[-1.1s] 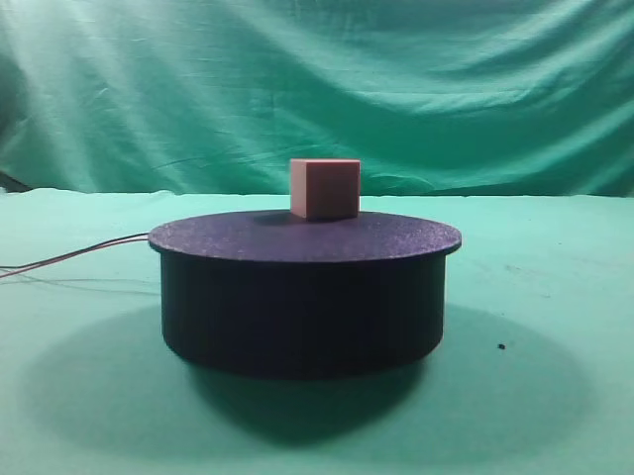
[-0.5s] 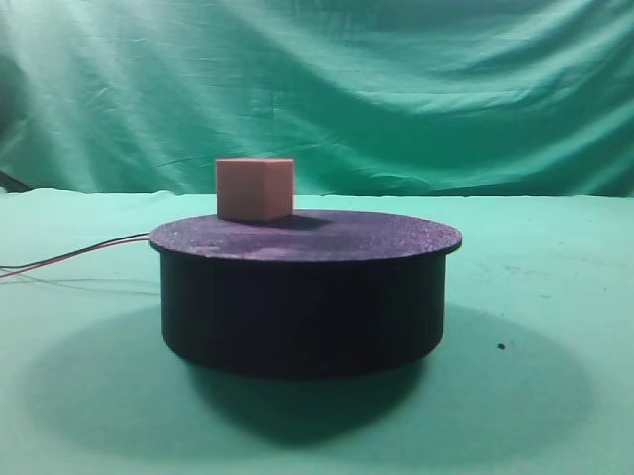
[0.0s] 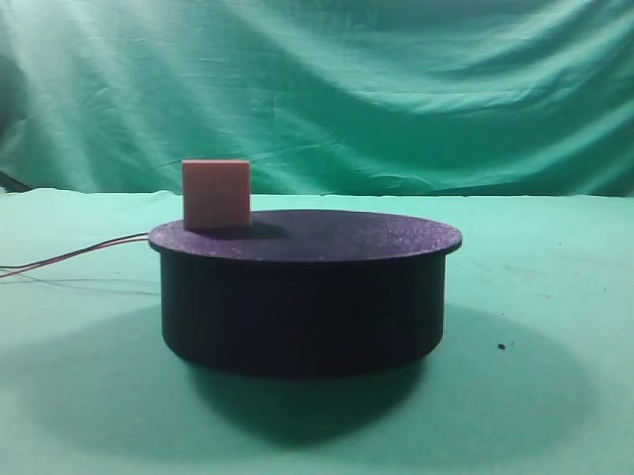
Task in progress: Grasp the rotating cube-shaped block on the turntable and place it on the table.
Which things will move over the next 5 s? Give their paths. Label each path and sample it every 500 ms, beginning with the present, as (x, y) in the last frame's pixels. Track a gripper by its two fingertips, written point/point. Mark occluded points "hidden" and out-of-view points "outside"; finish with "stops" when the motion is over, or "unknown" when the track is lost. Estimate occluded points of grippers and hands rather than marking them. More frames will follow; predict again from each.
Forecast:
pink cube block: (216, 194) (220, 201) (251, 207) (325, 209) (388, 205) (403, 198) (410, 123) (493, 155) (620, 293) stops
robot gripper: outside outside outside outside (480, 10)/(567, 70) (382, 118)/(470, 143) (366, 129)/(438, 126) (441, 161)/(514, 154) (553, 285)/(632, 285) outside outside

